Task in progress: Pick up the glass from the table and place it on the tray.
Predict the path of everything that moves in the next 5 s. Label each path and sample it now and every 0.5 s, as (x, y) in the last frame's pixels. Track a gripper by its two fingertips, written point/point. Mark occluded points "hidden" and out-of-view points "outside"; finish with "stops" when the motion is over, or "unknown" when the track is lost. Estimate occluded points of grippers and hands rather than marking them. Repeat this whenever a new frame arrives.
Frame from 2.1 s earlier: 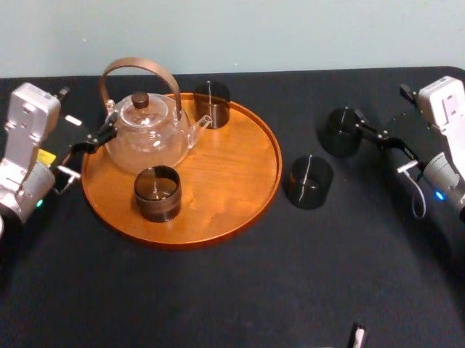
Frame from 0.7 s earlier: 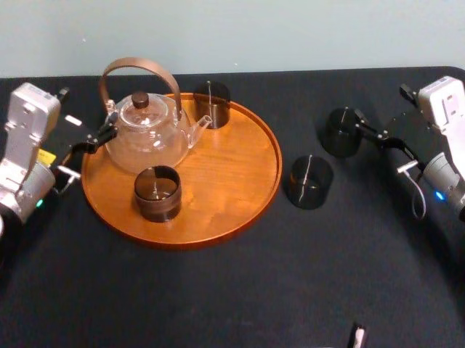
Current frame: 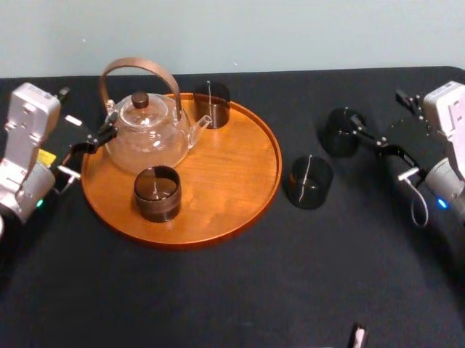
robot's right gripper: (355, 118)/(397, 96) (337, 142)/(378, 119) (325, 160)/(365, 135) (312, 171)/(351, 145) (309, 178)/(348, 153) (306, 187)/(344, 163) (304, 192)/(341, 169) (304, 193)/(340, 171) (302, 190)/(338, 168) (299, 187)/(333, 166) (292, 183)/(326, 162)

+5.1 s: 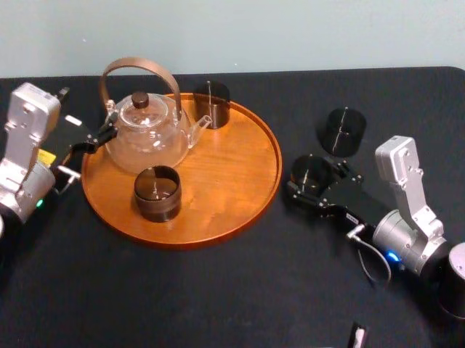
smoky glass cup: (310, 182) (310, 182) (310, 181) (310, 181) (307, 181) (291, 176) (268, 171) (247, 167) (220, 167) (208, 172) (204, 178)
robot's right gripper: (291, 183)/(324, 162) (289, 183)/(322, 161) (291, 182)/(321, 162) (291, 182)/(321, 162) (289, 182)/(319, 162) (274, 179)/(303, 155) (250, 175)/(278, 148) (230, 174)/(257, 146) (199, 173)/(224, 142) (191, 178)/(215, 147) (188, 186)/(211, 155)

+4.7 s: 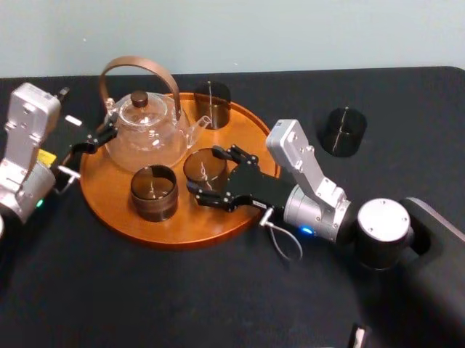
smoky glass cup: (206, 175) (204, 181) (204, 185) stops
robot's right gripper: (189, 182)/(213, 151) (187, 188)/(211, 157) (188, 192)/(211, 162) (188, 195)/(211, 166) (188, 197)/(211, 168) (191, 203)/(216, 171) (195, 199)/(222, 166) (192, 199)/(218, 164) (199, 199)/(227, 164) (224, 203)/(255, 169) (254, 201)/(287, 171)

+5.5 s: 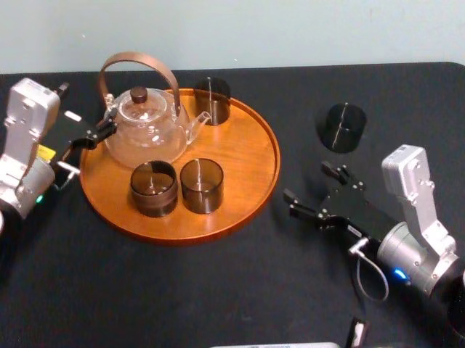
robot's right gripper: (288, 195)/(323, 171) (321, 182)/(358, 163) (336, 158)/(373, 142) (344, 145)/(380, 131) (342, 142)/(376, 128) (333, 135)/(366, 121) (328, 131)/(359, 118) (324, 132)/(355, 118) (326, 131)/(354, 118) (326, 131)/(354, 118) (322, 129)/(350, 115)

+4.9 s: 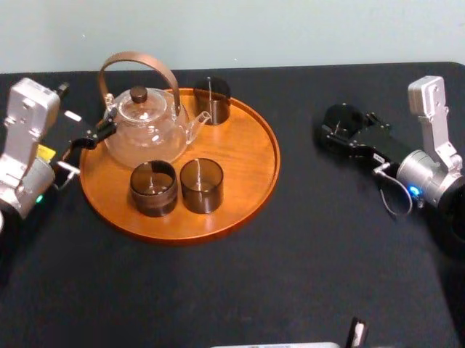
smoky glass cup: (342, 128) (331, 113) (291, 109) (255, 108) (231, 121) (227, 130) (227, 133) (227, 135) stops
robot's right gripper: (324, 131)/(352, 118) (313, 119)/(341, 103) (272, 113)/(298, 93) (235, 117)/(258, 95) (215, 130)/(236, 107) (211, 139)/(232, 117) (211, 143)/(232, 121) (211, 142)/(232, 121) (211, 141)/(235, 116) (215, 142)/(240, 116) (237, 128)/(265, 101)

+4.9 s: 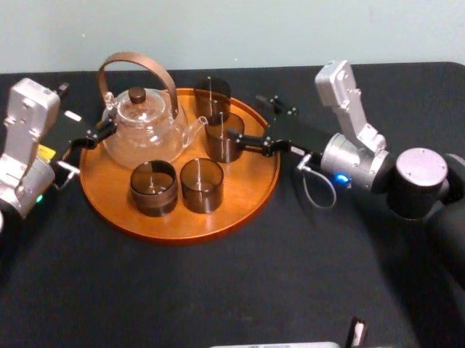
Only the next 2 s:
robot's right gripper: (231, 132)/(258, 105) (276, 119)/(307, 93) (315, 117)/(350, 96) (331, 115)/(368, 95) (331, 115)/(368, 95)

